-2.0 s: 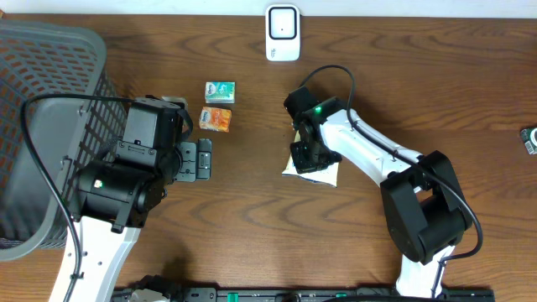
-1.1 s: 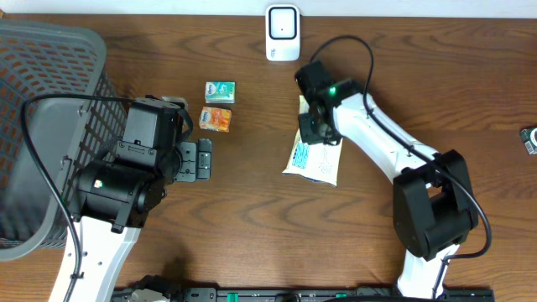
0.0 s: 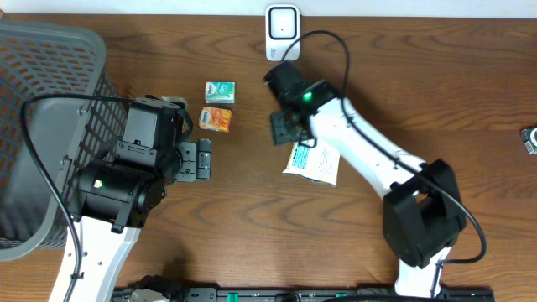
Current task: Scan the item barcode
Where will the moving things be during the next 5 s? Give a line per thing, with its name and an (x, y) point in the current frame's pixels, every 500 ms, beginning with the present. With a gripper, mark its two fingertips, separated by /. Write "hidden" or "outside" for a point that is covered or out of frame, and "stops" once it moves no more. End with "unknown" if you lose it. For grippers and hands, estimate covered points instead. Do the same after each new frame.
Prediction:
yellow and white snack bag: (318, 141) (318, 141) (318, 141) (322, 141) (325, 141) (325, 141) (324, 141) (320, 141) (302, 138) (300, 132) (296, 139)
robot's right gripper: (278, 134)/(303, 130) (281, 135)/(307, 132) (282, 149)/(293, 148) (305, 163)/(314, 161) (304, 138)/(331, 134) (333, 122)/(362, 125) (341, 131)/(362, 137) (323, 136)/(336, 140) (319, 139)/(319, 139) (316, 126)/(316, 126) (316, 126)/(323, 127)

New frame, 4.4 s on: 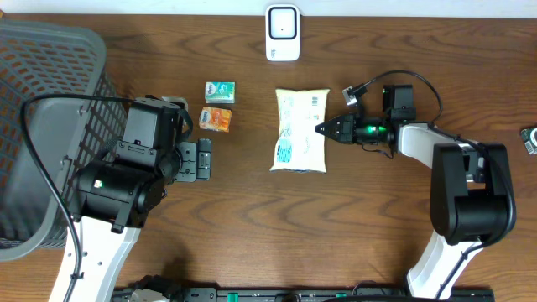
yellow and white snack bag: (300, 131) (297, 138) (293, 145) (289, 150) (287, 151) (287, 151) (287, 151) (287, 151) (288, 152) stops
robot's left gripper: (153, 144)/(202, 148) (153, 144)/(202, 148) (153, 144)/(202, 148) (153, 144)/(202, 148) (153, 144)/(202, 148) (154, 138)/(203, 142) (191, 129)/(235, 134) (227, 140)/(228, 140) (244, 156)/(245, 155) (269, 156)/(271, 155) (265, 153)/(266, 153)
robot's right gripper: (317, 128)/(317, 128) (316, 123)/(318, 123) (308, 131)/(329, 134) (288, 136)/(303, 139) (289, 136)/(303, 140) (290, 136)/(304, 140) (290, 136)/(304, 140) (290, 136)/(304, 140) (290, 136)/(304, 140) (290, 137)/(304, 141) (293, 148)/(303, 153)

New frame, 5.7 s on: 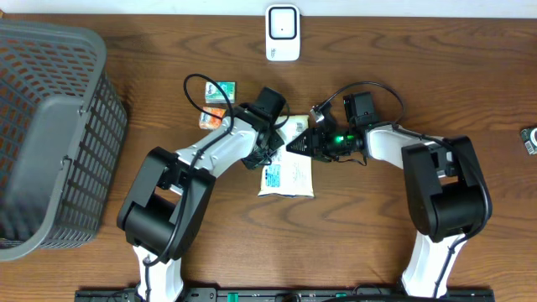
yellow and white snack bag: (287, 156) (285, 156) (283, 157) (284, 156) (288, 147) (288, 138) (286, 132) (283, 126) (275, 126) (265, 133) (266, 133)
robot's left gripper: (265, 154)/(266, 153) (264, 154)/(265, 153) (265, 154)/(266, 154) (265, 154)/(266, 154) (255, 155)/(256, 154) (199, 121)/(237, 104) (168, 135)/(210, 118) (149, 138)/(193, 120) stops
robot's right gripper: (288, 148)/(296, 152) (286, 149)/(293, 153) (285, 154)/(286, 155) (286, 153)/(286, 153) (290, 140)/(290, 140) (291, 140)/(291, 140) (288, 125)/(288, 125) (284, 124)/(284, 124) (276, 130)/(276, 130) (267, 135)/(267, 135) (267, 135)/(267, 135)

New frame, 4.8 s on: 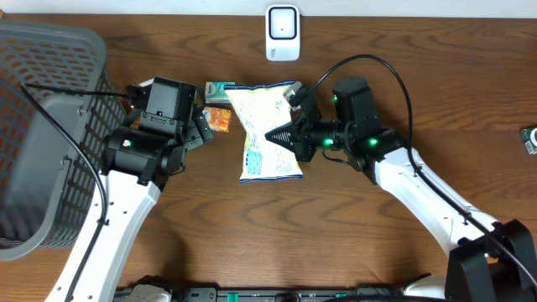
yellow and white snack bag: (266, 133) (266, 133) (266, 133) (266, 133) (266, 133) (284, 134) (314, 138) (351, 117) (359, 120) (340, 138) (335, 143)
robot's right gripper: (267, 135)/(267, 135) (267, 135)/(267, 135) (267, 135)/(267, 135) (267, 136)/(267, 136) (267, 136)/(267, 136) (269, 136)/(269, 136) (312, 137)/(312, 137) (356, 110)/(356, 110) (368, 122)/(368, 122) (280, 140)/(306, 126) (332, 110)/(365, 99)

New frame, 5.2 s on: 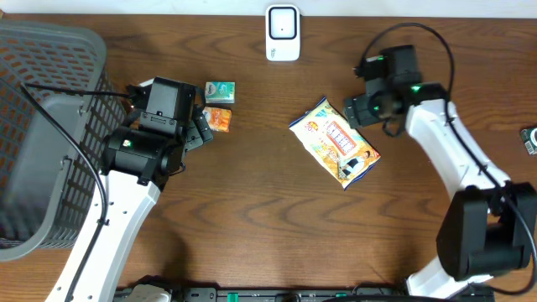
yellow and white snack bag: (335, 143) (336, 143) (319, 118) (305, 49) (288, 31) (286, 28) (377, 40) (463, 85) (503, 113) (512, 114) (512, 114)
robot's right gripper: (344, 112)/(376, 103) (335, 138)/(338, 137) (320, 106)/(320, 106) (310, 44)/(310, 44) (292, 11)/(292, 11) (292, 26)/(292, 26) (385, 18)/(385, 18) (490, 67)/(491, 67) (483, 76)/(515, 84) (363, 72)/(390, 75) (252, 79)/(279, 78)

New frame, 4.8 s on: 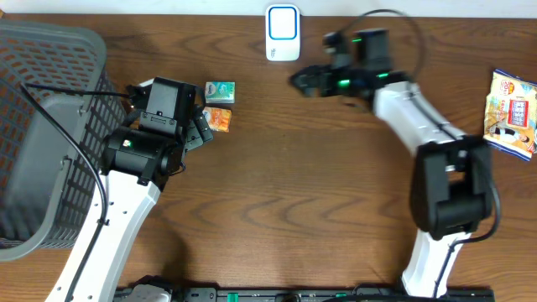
small orange packet: (216, 119) (216, 119) (216, 119) (216, 119) (216, 119) (218, 122) (222, 128) (222, 128) (222, 128) (225, 132) (265, 112)
robot's right gripper: (287, 79)/(313, 78) (231, 81)/(257, 80) (226, 99)/(237, 100) (210, 99)/(221, 98) (211, 114)/(223, 111) (219, 130)/(229, 127) (221, 112)/(236, 105) (224, 126)/(238, 120) (222, 132)/(231, 128) (230, 132)/(230, 132) (270, 114)/(270, 114)

